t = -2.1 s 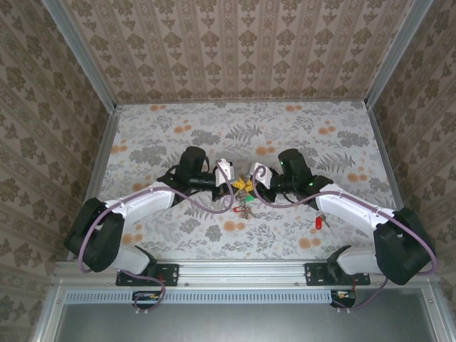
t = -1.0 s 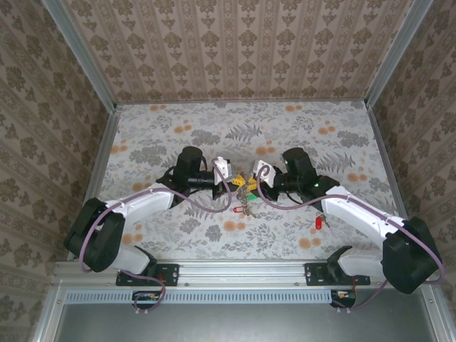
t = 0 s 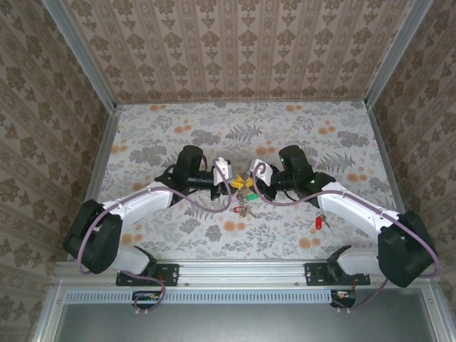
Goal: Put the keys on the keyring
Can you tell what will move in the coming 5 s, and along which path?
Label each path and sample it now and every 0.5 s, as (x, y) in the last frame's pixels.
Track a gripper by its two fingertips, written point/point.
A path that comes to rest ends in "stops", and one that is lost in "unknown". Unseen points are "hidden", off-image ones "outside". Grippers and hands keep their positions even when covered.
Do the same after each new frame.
robot's left gripper: (242, 182)/(242, 186) (242, 182)/(242, 186) (242, 179)/(242, 184) (242, 181)/(242, 184) (242, 182)/(242, 182) (242, 178)/(242, 178) (239, 177)/(240, 183) (240, 178)/(241, 183) (242, 181)/(242, 181) (241, 180)/(241, 180) (241, 176)/(241, 176)

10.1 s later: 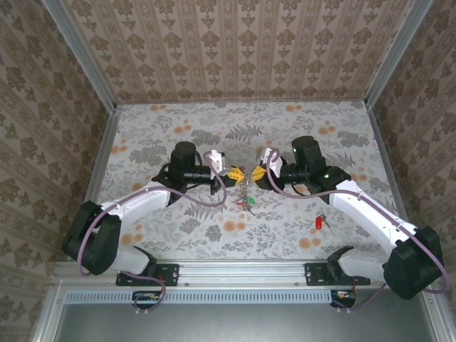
metal keyring disc with tagged keys: (244, 189) (242, 191) (243, 194) (246, 198) (249, 203) (251, 207) stops
robot's left gripper: (243, 177)/(243, 177) (243, 177)/(243, 177) (241, 179)/(241, 179) (242, 183)/(242, 183) (262, 199)/(262, 199) (267, 209)/(267, 209) (272, 211)/(271, 215) (245, 185)/(248, 190) (239, 201)/(243, 204) stops
robot's right gripper: (252, 179)/(253, 174) (245, 178)/(245, 178) (253, 175)/(256, 170) (267, 168)/(274, 166) (284, 178)/(293, 181) (289, 186)/(298, 189) (288, 192)/(296, 195) (272, 204)/(280, 206) (269, 204)/(276, 206) (265, 203)/(270, 205) (264, 203)/(267, 203)

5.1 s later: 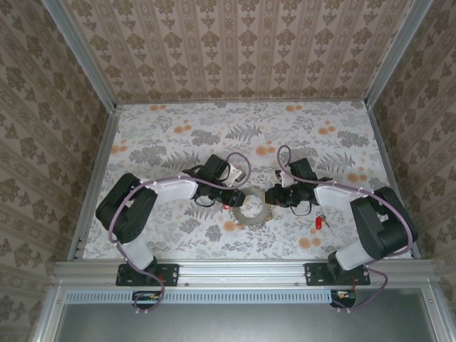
metal keyring disc with tagged keys: (252, 207) (251, 207) (249, 207) (250, 208) (252, 200) (248, 187) (245, 173) (242, 161) (239, 152) (234, 150) (228, 153)
robot's left gripper: (239, 200)/(243, 202) (224, 180)/(230, 182) (238, 206)/(241, 207) (239, 205)/(241, 206) (235, 189)/(240, 191) (221, 163)/(230, 164) (226, 159)/(232, 160) (229, 157)/(230, 157) (222, 147)/(223, 148) (221, 136)/(222, 137) (216, 140)/(217, 141)
robot's right gripper: (264, 201)/(267, 201) (262, 194)/(265, 194) (260, 196)/(262, 197) (258, 204)/(262, 204) (260, 195)/(261, 195) (260, 164)/(261, 164) (255, 161)/(256, 161) (255, 158)/(255, 158) (274, 145)/(281, 145) (274, 167)/(280, 162) (249, 180)/(253, 175)

